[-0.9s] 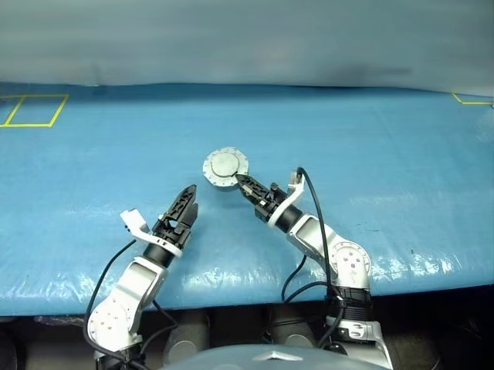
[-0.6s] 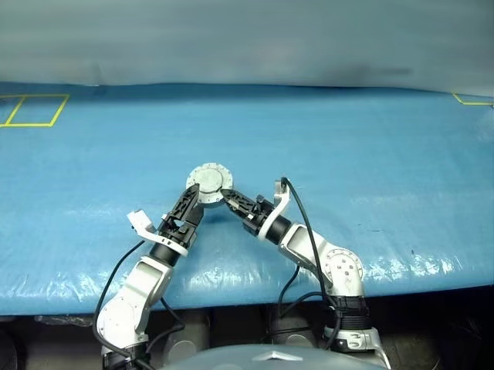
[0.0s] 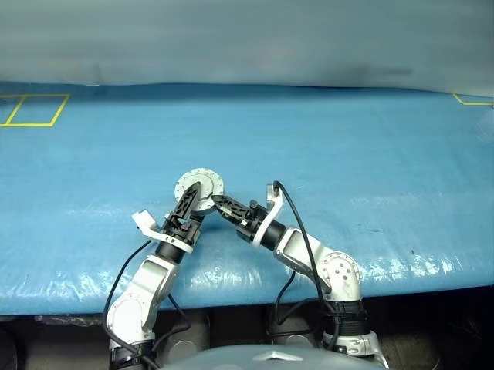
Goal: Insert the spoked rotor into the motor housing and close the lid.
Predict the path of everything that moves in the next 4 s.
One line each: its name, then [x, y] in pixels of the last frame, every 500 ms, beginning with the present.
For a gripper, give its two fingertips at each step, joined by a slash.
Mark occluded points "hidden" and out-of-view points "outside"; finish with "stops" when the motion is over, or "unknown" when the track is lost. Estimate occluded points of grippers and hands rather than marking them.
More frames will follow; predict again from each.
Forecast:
round silver motor housing: [199, 191] [199, 190] [194, 166] [186, 158] [178, 150] [178, 153] [183, 155] stops
left gripper: [200, 182]/[204, 202] [199, 182]/[201, 197] [198, 160]/[198, 173] [190, 149]/[192, 161] [183, 139]/[185, 150] [165, 167]/[179, 175] [144, 210]/[177, 213] [148, 203]/[181, 209] [153, 203]/[185, 208]
right gripper: [211, 196]/[215, 205] [213, 192]/[218, 205] [236, 220]/[260, 208] [240, 222]/[266, 208] [245, 224]/[271, 209] [249, 219]/[276, 206] [255, 209]/[284, 199] [262, 205]/[291, 197] [264, 203]/[293, 195]

